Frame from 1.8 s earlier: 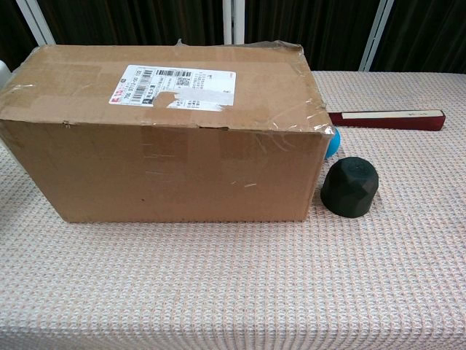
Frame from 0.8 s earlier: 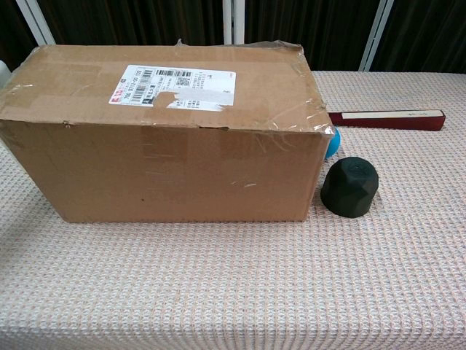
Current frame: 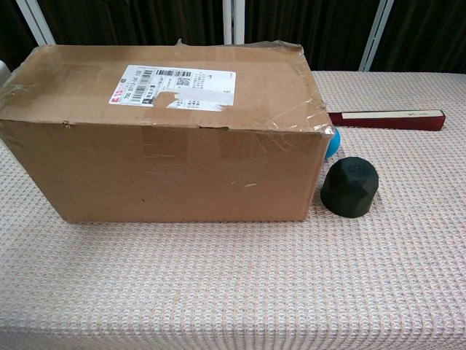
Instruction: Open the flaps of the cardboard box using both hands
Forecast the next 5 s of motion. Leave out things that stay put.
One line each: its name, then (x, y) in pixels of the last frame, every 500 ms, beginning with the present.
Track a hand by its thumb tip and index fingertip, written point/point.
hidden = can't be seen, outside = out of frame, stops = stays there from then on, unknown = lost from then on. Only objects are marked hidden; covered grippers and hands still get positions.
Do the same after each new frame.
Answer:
left robot hand: (108, 0)/(127, 7) (110, 12)/(120, 39) (111, 8)/(119, 42) outside outside (4, 6)/(26, 22) outside outside outside outside outside
right robot hand: outside outside outside outside outside outside outside (324, 55)/(291, 0) (286, 93)/(245, 6) (254, 119)/(208, 18) (241, 74)/(206, 13)

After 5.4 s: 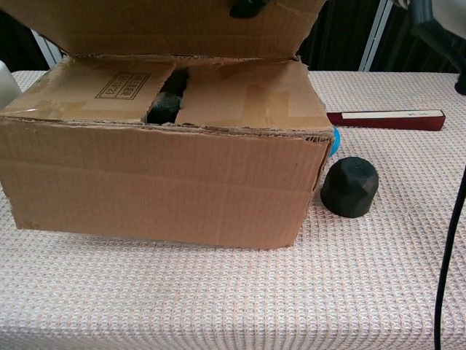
brown cardboard box: (170, 141) (170, 141) (170, 141) (170, 141) (170, 141) (170, 141) (170, 141) (170, 141) (169, 141) (162, 141) (153, 141)
left robot hand: outside outside outside outside outside (163, 65)/(194, 37) (179, 67)/(193, 79) (171, 68)/(183, 98) (156, 73)/(164, 101) (132, 45)/(141, 77) (108, 10)/(119, 47)

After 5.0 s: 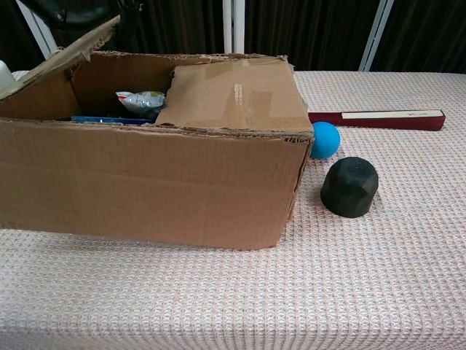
brown cardboard box: (153, 141) (153, 141) (153, 141) (153, 141) (153, 141) (153, 141) (153, 141) (153, 141) (154, 141) (166, 141) (177, 140)
left robot hand: (108, 10)/(119, 47) (57, 0)/(76, 10) outside outside outside outside outside outside outside outside outside
right robot hand: outside outside outside outside outside outside outside (142, 41)/(125, 71) (159, 68)/(152, 101) (179, 31)/(176, 73) outside

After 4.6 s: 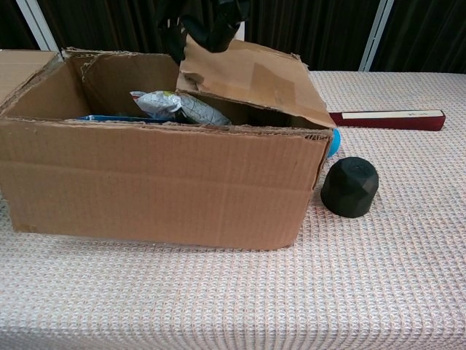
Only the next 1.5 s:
brown cardboard box: (170, 141) (179, 140) stops

